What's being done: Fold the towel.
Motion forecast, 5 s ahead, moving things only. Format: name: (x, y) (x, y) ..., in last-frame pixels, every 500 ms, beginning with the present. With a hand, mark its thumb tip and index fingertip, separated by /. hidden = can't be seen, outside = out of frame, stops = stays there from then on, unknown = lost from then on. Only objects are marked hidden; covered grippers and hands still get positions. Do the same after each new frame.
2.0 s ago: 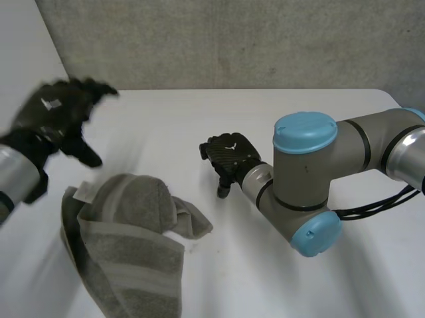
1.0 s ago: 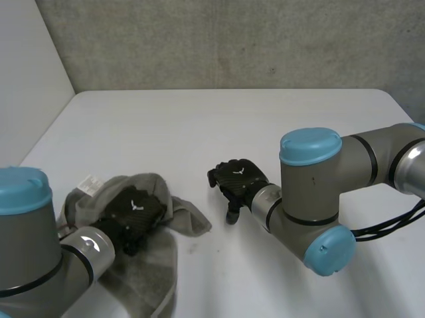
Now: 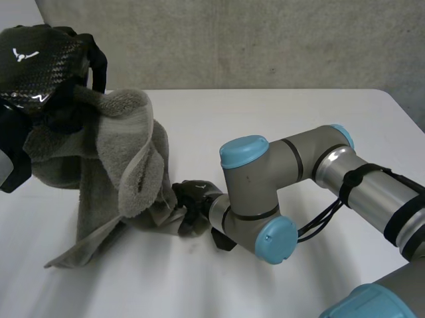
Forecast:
grey towel: (110, 174) (151, 176) (192, 179) (234, 182) (222, 43) (218, 123) (215, 171) (214, 171) (214, 171) (243, 129) (236, 113)
left robot hand: (81, 121)/(98, 91) (97, 133)/(112, 110) (112, 145)/(127, 129) (127, 158)/(141, 147) (126, 33)/(137, 13) (139, 141)/(160, 100) (153, 187)/(177, 141) (164, 167)/(182, 140) (164, 169)/(179, 152) (136, 103)/(152, 75) (135, 42)/(149, 25)
right robot hand: (184, 231)/(178, 204) (231, 198)/(221, 175) (277, 165)/(265, 146) (324, 133)/(308, 117) (330, 3)/(317, 0) (316, 121)/(300, 108) (309, 192)/(293, 174) (312, 194)/(296, 177) (313, 184)/(297, 168) (365, 89)/(344, 68) (348, 66)/(334, 47)

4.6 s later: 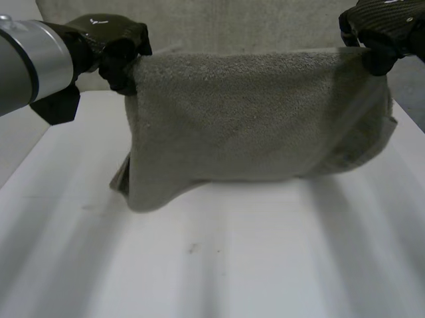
grey towel: (249, 121) (232, 111) (226, 72) (223, 118) (221, 164) (220, 174) (219, 174) (229, 147) (232, 113) (225, 87) (219, 75)
left robot hand: (131, 89)/(147, 60) (136, 30)/(149, 17) (133, 105)/(143, 91) (131, 145)/(147, 118) (129, 185)/(151, 144) (137, 212)/(155, 184) (140, 216)/(156, 200) (108, 152)/(124, 133) (87, 101)/(103, 82) (89, 85)/(102, 71) (92, 83)/(103, 72)
right robot hand: (376, 70)/(353, 48) (341, 65)/(329, 46) (314, 93)/(300, 77) (322, 143)/(308, 126) (330, 192)/(315, 174) (331, 203)/(316, 185) (331, 204)/(316, 185) (367, 146)/(350, 124) (377, 101)/(359, 79) (354, 91)/(338, 72) (335, 95)/(322, 78)

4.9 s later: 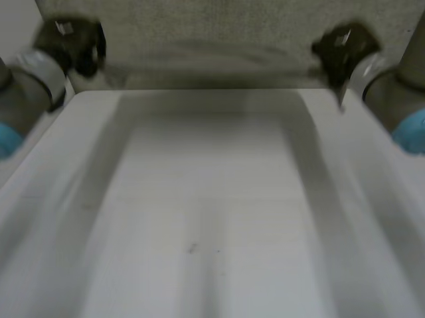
grey towel: (219, 66) (220, 112) (220, 146) (220, 144) (221, 145) (226, 156) (231, 167) (233, 174) (231, 174) (228, 174) (242, 174)
left robot hand: (90, 72)/(101, 62) (101, 127)/(113, 114) (108, 164)/(121, 149) (105, 160)/(117, 144) (104, 156)/(116, 141) (114, 155)/(125, 141) (124, 154)/(135, 141) (130, 157)/(142, 138) (131, 165)/(145, 129) (132, 173)/(148, 121) (133, 179)/(150, 117)
right robot hand: (335, 83)/(321, 66) (333, 142)/(323, 125) (333, 189)/(325, 174) (336, 179)/(331, 165) (340, 170)/(336, 157) (343, 161)/(336, 148) (346, 153)/(337, 139) (349, 155)/(339, 139) (352, 172)/(340, 155) (355, 189)/(341, 171) (375, 191)/(360, 173)

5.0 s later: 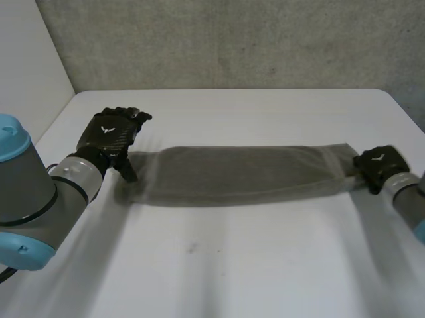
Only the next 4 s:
grey towel: (242, 174) (305, 184) (271, 185) (268, 186) (265, 185) (262, 182) (250, 184) (239, 186) (232, 187)
left robot hand: (133, 179)/(150, 117) (132, 182)/(149, 118) (133, 186)/(151, 123) (136, 190)/(155, 127) (139, 193)/(158, 129) (141, 193)/(160, 130) (169, 190)/(182, 132) (196, 187)/(203, 135) (213, 185)/(216, 136)
right robot hand: (375, 191)/(360, 173) (400, 128)/(389, 111) (234, 199)/(218, 171) (358, 214)/(339, 184) (335, 228)/(320, 186) (333, 184)/(320, 164) (306, 189)/(292, 158) (279, 194)/(264, 153) (262, 197)/(247, 149)

